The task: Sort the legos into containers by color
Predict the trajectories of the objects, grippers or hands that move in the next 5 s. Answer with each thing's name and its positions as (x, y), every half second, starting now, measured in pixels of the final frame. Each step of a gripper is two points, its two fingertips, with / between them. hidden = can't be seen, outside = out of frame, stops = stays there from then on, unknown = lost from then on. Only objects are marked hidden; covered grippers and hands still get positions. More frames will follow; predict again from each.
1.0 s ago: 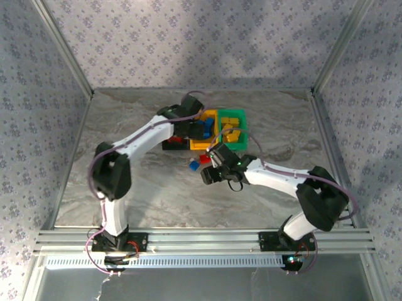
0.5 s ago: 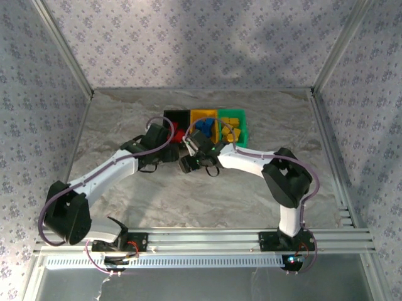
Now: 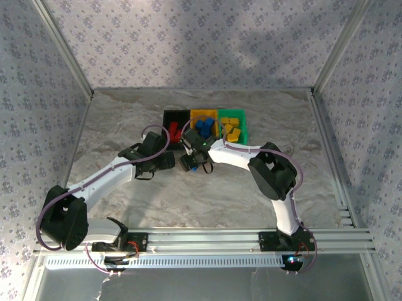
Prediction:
blue lego brick: (194, 166) hidden hidden hidden (211, 138) (211, 138) (211, 138) (211, 138) hidden (211, 138) hidden
red lego brick: hidden (235, 166) (235, 166) (235, 166) (235, 166) hidden hidden hidden hidden hidden (181, 125)
robot's left gripper: (152, 164)/(170, 160) (150, 168)/(167, 164) (150, 168)/(167, 164) (150, 170)/(167, 166) (153, 171)/(170, 167) (152, 172)/(169, 168) (148, 172)/(165, 168) (145, 176)/(161, 171) (143, 179)/(159, 174) (141, 183)/(157, 177) (136, 181)/(152, 174)
robot's right gripper: (186, 165)/(197, 159) (190, 166)/(196, 163) (199, 137)/(206, 134) (204, 140)/(215, 137) (228, 163)/(240, 160) (232, 168)/(241, 166) (234, 167)/(238, 166) (229, 162)/(233, 161) (199, 147)/(203, 145) (173, 125)/(183, 122) (200, 140)/(212, 135)

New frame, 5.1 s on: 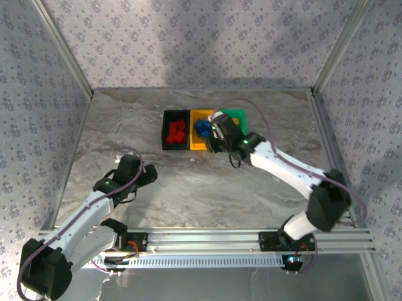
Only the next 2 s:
robot's left gripper: (132, 179)/(151, 171) (114, 166)/(135, 156) (102, 155)/(124, 146) (101, 155)/(123, 148) (111, 150)/(132, 147)
robot's right gripper: (209, 140)/(222, 135) (260, 138)/(278, 138) (294, 146)/(316, 156) (280, 145)/(303, 150) (270, 146)/(292, 147)

